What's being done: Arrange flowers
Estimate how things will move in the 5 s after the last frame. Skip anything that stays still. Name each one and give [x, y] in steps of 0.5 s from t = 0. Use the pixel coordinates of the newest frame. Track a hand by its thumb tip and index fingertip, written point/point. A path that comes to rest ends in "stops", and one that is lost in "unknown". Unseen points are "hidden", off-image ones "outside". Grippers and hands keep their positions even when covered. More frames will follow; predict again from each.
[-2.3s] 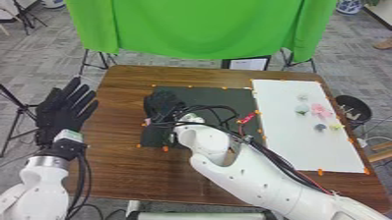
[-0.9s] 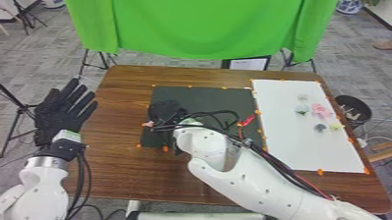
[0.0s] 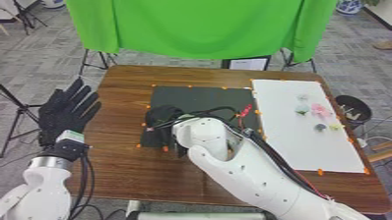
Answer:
dark blue-gray flower: [320, 128] hidden hidden hidden [320, 128] [320, 128] [320, 128] [320, 130] [313, 121] [281, 114] [233, 114]
left hand: [59, 90]/[80, 79] [54, 91]/[75, 80] [49, 92]/[70, 81] [44, 93]/[66, 81] [43, 91]/[65, 79] [44, 90]/[66, 79] [47, 89]/[70, 78] [50, 89]/[72, 78] [43, 90]/[70, 81] [41, 91]/[72, 83] [47, 91]/[77, 83]
right hand: [156, 128]/[149, 125] [189, 119]/[186, 110] [222, 110]/[224, 95] [255, 101]/[262, 79] [304, 115]/[314, 94] [320, 128]/[327, 109] [320, 135]/[321, 118] [320, 138]/[318, 127] [315, 127]/[311, 121] [283, 119]/[280, 113] [236, 118]/[232, 112]

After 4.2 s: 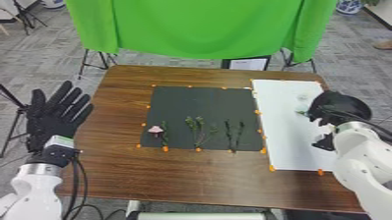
dark blue-gray flower: [309, 114] [262, 114] [214, 113] [167, 113] [164, 119] stops
left hand: [37, 90]/[69, 82] [43, 91]/[74, 83] [49, 91]/[79, 84] [55, 91]/[84, 84] [51, 89]/[84, 83] [61, 91]/[85, 82] [53, 90]/[83, 84] [50, 89]/[79, 82] [46, 90]/[74, 82] [41, 92]/[68, 82] [42, 92]/[67, 82]
right hand: [312, 120]/[308, 114] [264, 119]/[261, 113] [217, 118]/[213, 112] [170, 117]/[165, 111] [167, 122]/[162, 115] [168, 122]/[163, 115] [170, 122]/[164, 113] [172, 118]/[166, 104] [224, 115]/[223, 98] [277, 111]/[280, 92] [319, 125]/[321, 108]

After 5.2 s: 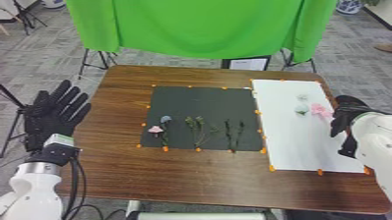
left hand: [43, 92]/[67, 81] [46, 92]/[69, 82] [47, 93]/[69, 82] [46, 94]/[69, 83] [47, 94]/[72, 84] [51, 93]/[76, 83] [54, 92]/[80, 83] [55, 92]/[81, 84] [54, 93]/[80, 84] [53, 94]/[78, 85] [50, 96]/[75, 87]
right hand: [333, 136]/[333, 120] [334, 137]/[332, 126] [334, 138]/[331, 130] [329, 130]/[325, 124] [301, 124]/[297, 117] [259, 121]/[255, 115] [217, 119]/[212, 113] [199, 119]/[194, 113] [197, 120]/[191, 115] [198, 121]/[191, 114] [237, 104]/[238, 89]

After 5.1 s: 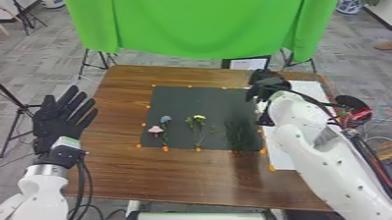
pale blue flower: hidden hidden hidden [300, 117] [249, 108] [218, 113] [211, 121] [209, 124] stops
left hand: [50, 96]/[75, 87] [50, 96]/[75, 87] [50, 96]/[75, 88] [51, 97]/[75, 88] [53, 96]/[76, 88] [57, 94]/[80, 86] [59, 94]/[82, 85] [59, 94]/[82, 85] [59, 94]/[82, 85] [61, 95]/[83, 86] [63, 95]/[85, 86]
right hand: [247, 100]/[250, 83] [265, 108]/[266, 94] [282, 115]/[282, 106] [300, 123]/[298, 117] [250, 115]/[248, 106] [220, 119]/[218, 110] [212, 124]/[210, 114] [208, 122]/[209, 111] [218, 118]/[222, 106] [281, 108]/[290, 93] [308, 113]/[314, 99]

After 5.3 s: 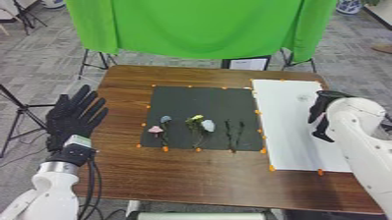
large pink lily: [321, 111] hidden hidden [322, 128] [322, 133] [312, 125] [285, 122] [255, 121] [237, 122] stops
left hand: [64, 95]/[87, 86] [65, 95]/[88, 86] [67, 96]/[90, 87] [68, 96]/[91, 87] [68, 96]/[91, 87] [67, 96]/[90, 87] [69, 96]/[92, 88] stops
right hand: [309, 122]/[311, 111] [317, 130]/[317, 120] [312, 130]/[314, 120] [308, 130]/[311, 120] [316, 141]/[317, 130] [314, 132]/[311, 124] [289, 128]/[286, 120] [259, 126]/[256, 117] [239, 127]/[237, 118] [235, 127]/[236, 115] [234, 128]/[231, 113]

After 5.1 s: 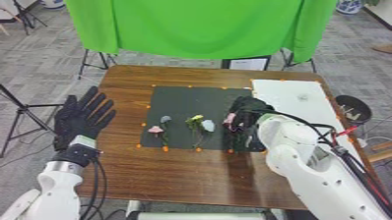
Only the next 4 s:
white flower: [303, 98] hidden hidden [303, 98] hidden hidden hidden hidden [284, 103]
right hand: [233, 129]/[230, 113] [260, 116]/[260, 103] [284, 104]/[287, 92] [296, 100]/[299, 88] [296, 111]/[294, 98] [295, 110]/[292, 99] [293, 111]/[291, 101] [290, 112]/[289, 102] [286, 110]/[286, 101]

